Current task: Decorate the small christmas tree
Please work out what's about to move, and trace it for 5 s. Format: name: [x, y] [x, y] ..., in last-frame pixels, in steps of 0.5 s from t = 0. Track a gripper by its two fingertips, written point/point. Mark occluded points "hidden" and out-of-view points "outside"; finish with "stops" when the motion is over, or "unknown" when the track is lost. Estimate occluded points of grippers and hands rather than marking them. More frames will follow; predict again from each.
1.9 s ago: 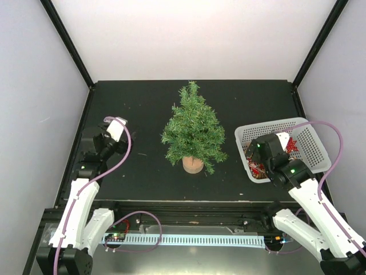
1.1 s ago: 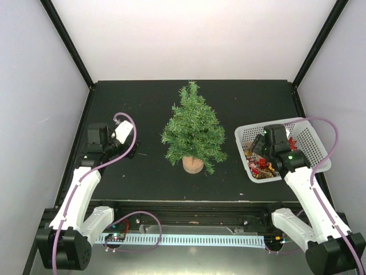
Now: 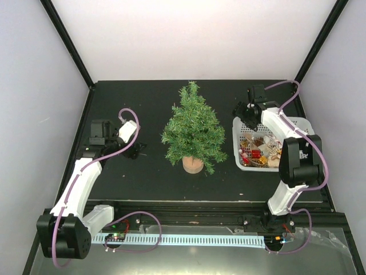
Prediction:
string of white ball lights: [264, 146] [264, 146] [264, 146] [264, 146] [264, 146] [264, 146] [264, 146] [263, 144] [263, 142] [263, 136] [265, 129]
robot's left gripper: [131, 135]/[145, 145] [132, 134]/[146, 145] [131, 134]/[145, 144] [131, 135]/[145, 145] [131, 136]/[145, 146] [131, 136]/[145, 145] [131, 136]/[145, 145] [131, 136]/[145, 145] [125, 122]/[141, 134] [118, 105]/[137, 122] [126, 101]/[142, 128]
robot's right gripper: [234, 112]/[246, 121] [235, 112]/[248, 120] [249, 122]/[264, 131] [257, 136]/[272, 147] [258, 133]/[270, 146] [257, 129]/[267, 141] [256, 130]/[260, 136] [262, 127]/[262, 127] [266, 121]/[266, 121] [269, 102]/[269, 102] [280, 87]/[280, 87]

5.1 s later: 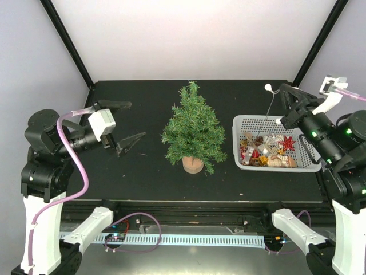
string of white ball lights: [265, 128] [265, 127] [258, 130] [251, 134] [244, 137] [244, 137] [245, 137] [246, 141] [244, 141] [240, 137] [230, 129]
robot's left gripper: [131, 103]/[145, 132] [149, 110]/[157, 138] [168, 114]/[171, 140] [200, 121]/[199, 145] [232, 133]/[231, 157] [243, 143]/[240, 165] [242, 142]/[241, 161] [234, 141]/[233, 161] [242, 156]/[242, 156] [227, 147]/[227, 147] [196, 125]/[196, 125]
robot's right gripper: [282, 86]/[282, 86] [278, 89]/[278, 89] [271, 92]/[271, 92] [262, 90]/[262, 90] [262, 94]/[262, 94] [259, 96]/[259, 96] [259, 97]/[259, 97] [259, 98]/[259, 98] [259, 100]/[259, 100] [256, 102]/[256, 101] [249, 97]/[249, 97]

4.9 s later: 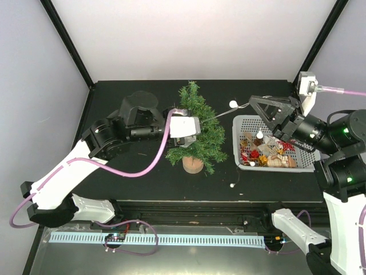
string of white ball lights: [232, 129] [218, 124] [209, 118] [206, 117] [204, 115] [205, 118] [206, 120] [200, 123] [191, 134] [187, 138] [186, 139]
robot's left gripper: [199, 125]/[199, 125] [185, 122]/[185, 122] [178, 117]/[178, 117] [174, 113]/[174, 113] [180, 129]/[180, 129] [184, 137]/[184, 138] [177, 135]/[177, 135] [168, 119]/[168, 120] [164, 106]/[164, 107] [162, 108]/[162, 108] [159, 111]/[159, 111]
robot's right gripper: [252, 98]/[252, 98] [241, 89]/[241, 89] [229, 77]/[229, 77] [228, 69]/[228, 69] [219, 63]/[219, 63] [218, 71]/[218, 71] [228, 77]/[228, 77] [223, 89]/[224, 89] [224, 104]/[227, 101] [230, 134]/[237, 128] [230, 153]/[238, 152]

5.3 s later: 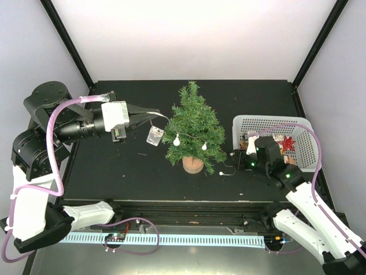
string of white ball lights: [186, 140] [186, 140] [186, 141] [187, 142] [187, 142] [190, 140] [187, 128] [178, 115] [169, 107] [162, 105] [154, 104]
robot's left gripper: [158, 112]/[158, 112] [158, 113]/[158, 113] [160, 114]/[160, 114] [160, 114]/[160, 115] [158, 117]/[158, 118] [151, 115]/[151, 115] [134, 109]/[134, 109] [114, 92]/[115, 92] [96, 86]/[97, 86] [88, 82]/[88, 83] [69, 85]/[70, 85]
robot's right gripper: [227, 153]/[235, 152] [221, 153]/[232, 152] [217, 153]/[227, 152] [222, 147]/[225, 146] [230, 139]/[232, 139] [248, 117]/[250, 117] [249, 91]/[252, 91] [234, 72]/[236, 72] [224, 57]/[226, 57] [212, 53]/[214, 53] [203, 47]/[205, 46]

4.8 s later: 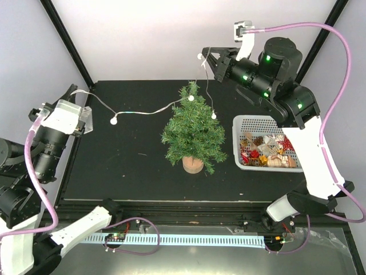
string of white ball lights: [157, 103] [149, 106] [141, 110] [137, 120] [129, 132] [134, 139] [138, 140] [168, 125] [197, 113] [211, 102] [210, 93]
robot's left gripper: [75, 84]/[75, 84] [66, 88]/[66, 89] [59, 97]/[59, 97] [58, 106]/[58, 106] [63, 107]/[63, 107] [77, 118]/[78, 118] [96, 111]/[96, 111] [155, 73]/[155, 74] [209, 57]/[209, 57] [222, 15]/[222, 15] [221, 2]/[221, 2]
robot's right gripper: [204, 51]/[206, 50] [194, 49]/[196, 49] [182, 56]/[183, 56] [181, 76]/[183, 75] [193, 89]/[194, 88] [201, 98]/[203, 98] [201, 107]/[204, 106] [223, 103]/[226, 102] [235, 107]/[239, 106] [236, 110]/[240, 110] [235, 114]/[239, 113]

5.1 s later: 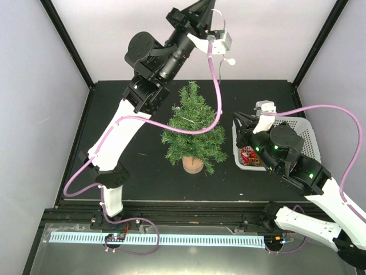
string of white ball lights: [210, 90] [203, 88] [195, 93] [187, 105] [179, 110] [181, 115] [181, 122] [181, 128] [184, 130] [188, 132] [194, 131]
robot's left gripper: outside outside [174, 14]/[174, 14] [158, 50]/[158, 50] [143, 77]/[143, 77] [141, 105]/[141, 105] [151, 135]/[151, 135] [162, 156]/[162, 157] [178, 163]/[178, 164] [192, 165]/[192, 167] [196, 157]/[196, 161]
robot's right gripper: [234, 115]/[238, 114] [233, 115]/[237, 115] [232, 117]/[236, 116] [233, 117]/[236, 117] [231, 120]/[235, 119] [231, 120]/[234, 120] stops

